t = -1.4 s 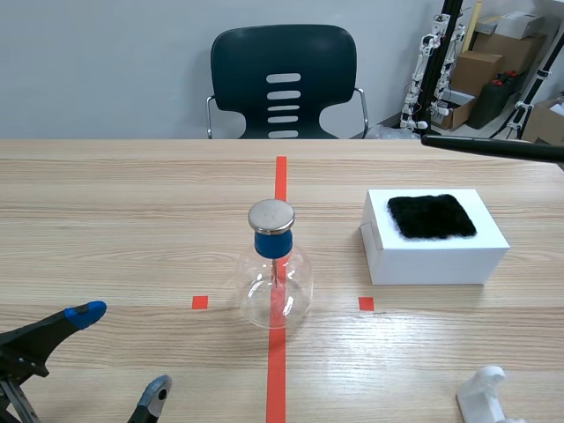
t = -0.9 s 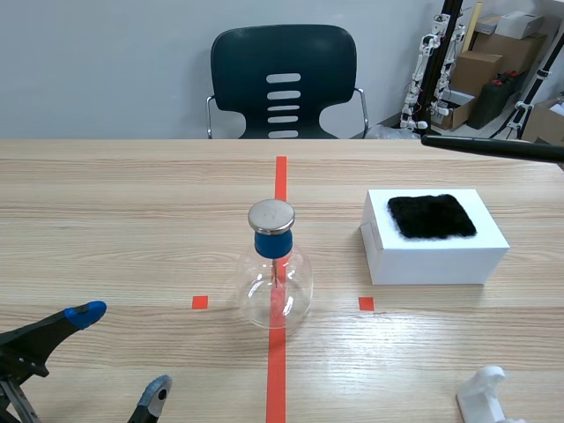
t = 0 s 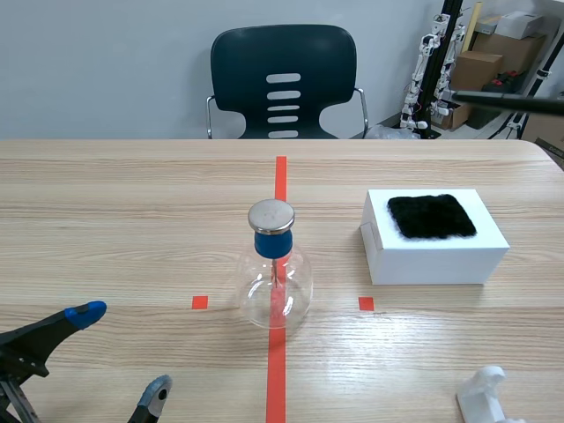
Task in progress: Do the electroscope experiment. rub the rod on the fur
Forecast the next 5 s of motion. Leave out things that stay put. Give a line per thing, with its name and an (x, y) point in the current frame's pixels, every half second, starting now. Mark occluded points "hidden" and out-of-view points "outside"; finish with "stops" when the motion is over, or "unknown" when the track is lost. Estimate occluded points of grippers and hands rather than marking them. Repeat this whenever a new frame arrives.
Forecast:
black rod: (511, 102) (516, 47) (516, 132) (505, 179) (502, 205) (504, 203) (504, 194) (498, 192) (500, 191) (490, 193) (497, 199)

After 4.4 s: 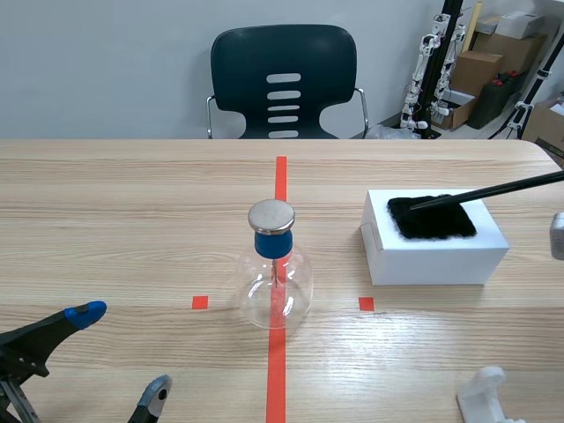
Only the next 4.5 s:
black rod: (489, 191) (495, 199) (502, 199) (509, 145) (493, 91) (480, 161) (471, 213) (474, 208) stops

